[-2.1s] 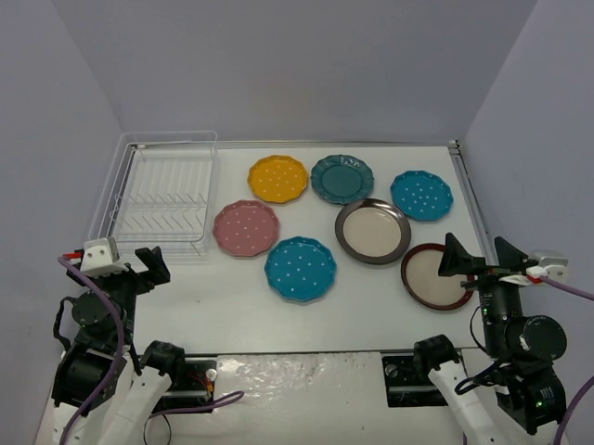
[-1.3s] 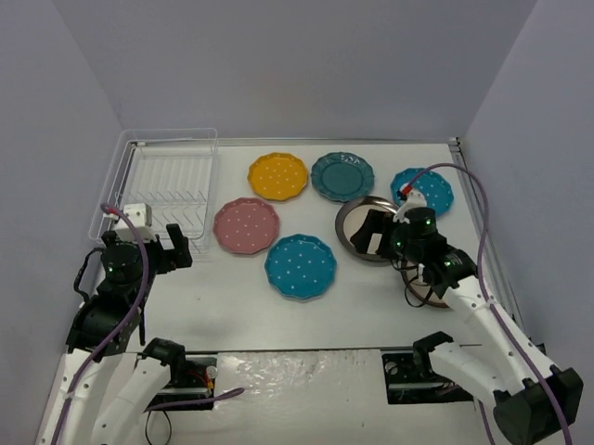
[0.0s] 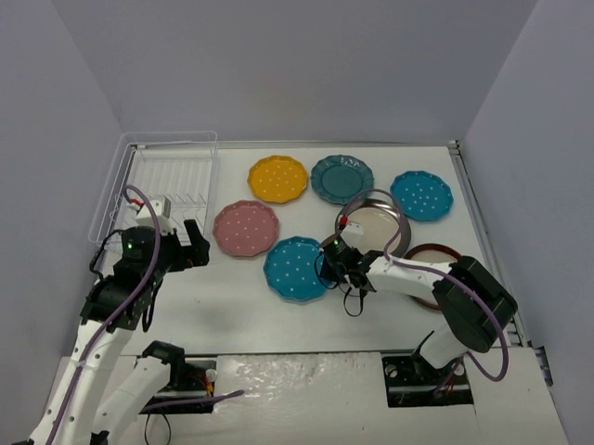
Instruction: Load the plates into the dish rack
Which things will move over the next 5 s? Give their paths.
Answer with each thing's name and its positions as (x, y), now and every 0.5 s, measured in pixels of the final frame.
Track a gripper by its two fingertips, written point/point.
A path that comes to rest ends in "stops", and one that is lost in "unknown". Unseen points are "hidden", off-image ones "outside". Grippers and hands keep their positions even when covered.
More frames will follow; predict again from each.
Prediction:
blue polka-dot plate: (299, 269) (298, 272) (310, 272) (310, 272) (308, 271) (307, 267) (305, 265) (303, 260) (301, 255) (294, 252) (262, 217)
robot's left gripper: (173, 248)/(208, 244) (210, 252)/(241, 249) (236, 283)/(263, 274) (251, 283)/(275, 272) (260, 291)/(283, 277) (281, 286)/(300, 270) (285, 283)/(297, 271) (286, 273)/(290, 269) (283, 261)/(285, 259) (276, 260)/(279, 259) (246, 216)/(251, 216)
robot's right gripper: (324, 271)/(331, 272) (330, 271)/(331, 271) (345, 270)/(345, 271) (340, 274)/(340, 274) (339, 271)/(340, 272) (337, 270)/(338, 271) (334, 269)/(335, 270) (334, 267)/(334, 268) (328, 262)/(333, 266) (327, 243)/(348, 254) (355, 230)/(381, 235)

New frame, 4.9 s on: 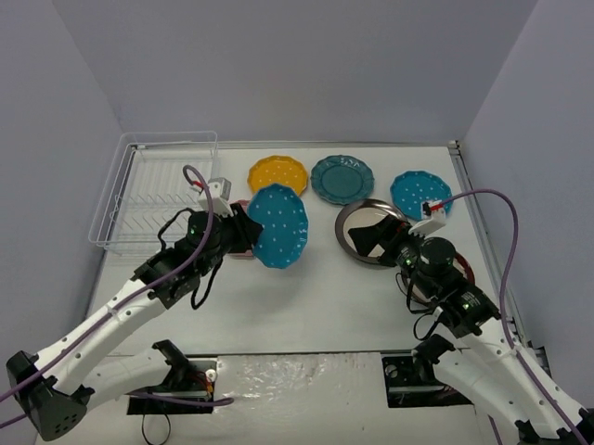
blue polka-dot plate: (277, 226) (207, 182) (158, 173) (123, 179) (117, 182) (110, 181) (116, 191) (122, 201) stops
robot's left gripper: (254, 226)/(259, 226) (183, 174)/(189, 174) (136, 163)/(142, 163) (108, 166)/(113, 167) (105, 168)/(110, 169) (95, 167)/(100, 168) (103, 178)/(109, 179) (111, 189)/(116, 190) (86, 177)/(120, 180) (99, 153)/(137, 141) (177, 224)/(209, 219)
robot's right gripper: (350, 230)/(375, 237) (357, 236)/(384, 239) (350, 242)/(378, 242) (343, 257)/(370, 254) (342, 256)/(370, 252) (342, 255)/(369, 251) (342, 256)/(369, 252) (342, 256)/(369, 252) (343, 256)/(370, 252) (327, 254)/(355, 257) (282, 238)/(308, 241)

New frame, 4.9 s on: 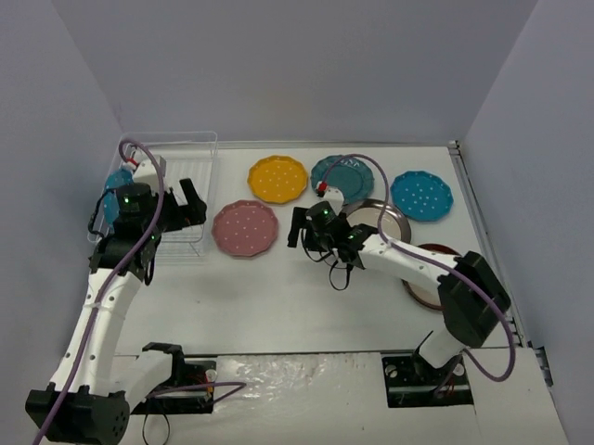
pink polka-dot plate: (245, 227) (245, 227) (250, 230) (273, 245) (291, 256) (298, 260) (296, 259) (300, 266) (305, 273) stops
robot's left gripper: (170, 211)/(203, 205) (175, 228)/(207, 223) (174, 228)/(207, 223) (175, 228)/(208, 223) (188, 228)/(219, 223) (204, 235)/(234, 231) (211, 241)/(241, 237) (222, 250)/(251, 246) (243, 271)/(271, 265) (253, 274)/(279, 266) (258, 277)/(283, 267)
robot's right gripper: (290, 237)/(317, 240) (265, 244)/(287, 246) (270, 239)/(279, 241) (296, 247)/(296, 247) (332, 264)/(333, 264) (329, 261)/(331, 261) (327, 256)/(331, 257) (329, 261)/(329, 261) (336, 267)/(337, 268) (339, 271)/(339, 271) (337, 266)/(337, 266)

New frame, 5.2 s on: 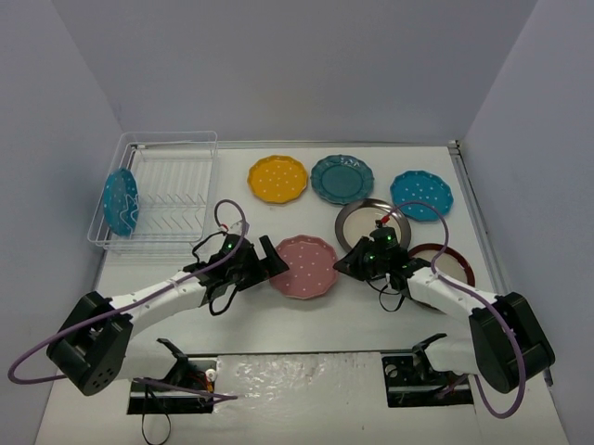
pink polka-dot plate: (303, 267) (301, 267) (301, 266) (303, 258) (303, 267) (272, 220) (169, 173) (137, 170) (132, 178) (134, 192) (131, 200)
robot's left gripper: (263, 278)/(287, 267) (271, 278)/(293, 266) (278, 275)/(285, 270) (280, 260)/(282, 258) (277, 261)/(280, 260) (246, 211)/(251, 211) (148, 164)/(153, 164) (118, 164)/(123, 165) (111, 164)/(116, 165) (121, 180)/(125, 181) (112, 182)/(122, 184)
robot's right gripper: (335, 267)/(335, 267) (330, 265)/(331, 265) (332, 267)/(332, 268) (330, 261)/(334, 264) (325, 244)/(345, 255) (349, 237)/(375, 244) (353, 242)/(381, 245) (349, 248)/(377, 250) (346, 252)/(373, 252) stops

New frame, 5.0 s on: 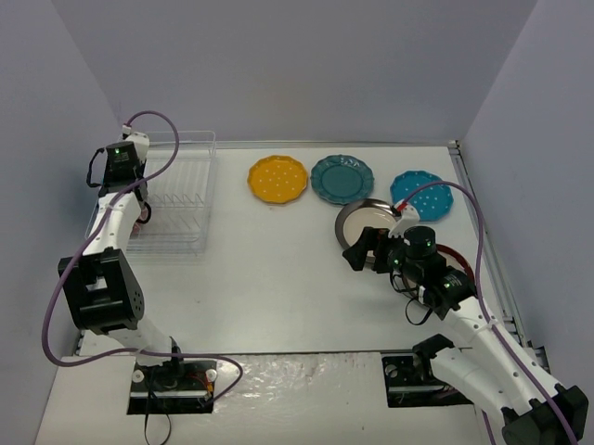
cream plate with metallic rim: (373, 232) (373, 232) (373, 232) (373, 232) (373, 230) (368, 230) (356, 235) (340, 242) (320, 249) (311, 243) (303, 234)
robot's left gripper: (112, 182)/(122, 184) (93, 175)/(124, 176) (142, 160)/(180, 155) (170, 214)/(204, 210) (178, 215)/(211, 212) (180, 215)/(213, 212) (196, 221)/(227, 218) (242, 242)/(270, 239) (255, 249)/(281, 243) (258, 250)/(284, 245) (272, 241)/(294, 238)
robot's right gripper: (345, 253)/(372, 252) (348, 251)/(375, 252) (361, 256)/(388, 270) (366, 251)/(388, 273) (372, 246)/(386, 269) (374, 244)/(378, 252) (373, 255)/(374, 257) (360, 257)/(361, 258) (348, 258)/(348, 258) (339, 248)/(340, 248) (336, 241)/(336, 241)

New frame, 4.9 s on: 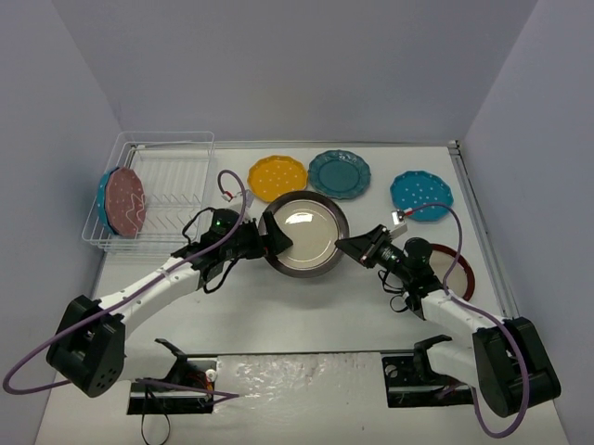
cream plate with metallic rim: (303, 234) (304, 235) (307, 236) (306, 237) (307, 240) (300, 238) (249, 193) (202, 185) (155, 179) (133, 177) (131, 178)
robot's left gripper: (267, 245)/(291, 241) (280, 237)/(296, 236) (278, 237)/(293, 236) (284, 241)/(291, 240) (286, 238)/(288, 237) (280, 245)/(282, 244) (227, 197)/(229, 197) (131, 174)/(135, 174) (110, 175)/(113, 176) (113, 172)/(116, 173) (109, 167)/(112, 167)
robot's right gripper: (336, 241)/(336, 242) (337, 246)/(337, 246) (340, 244)/(340, 245) (339, 245)/(340, 245) (341, 242)/(342, 243) (344, 232)/(359, 237) (353, 236)/(373, 239) (352, 240)/(373, 240) (340, 252)/(362, 248) stops

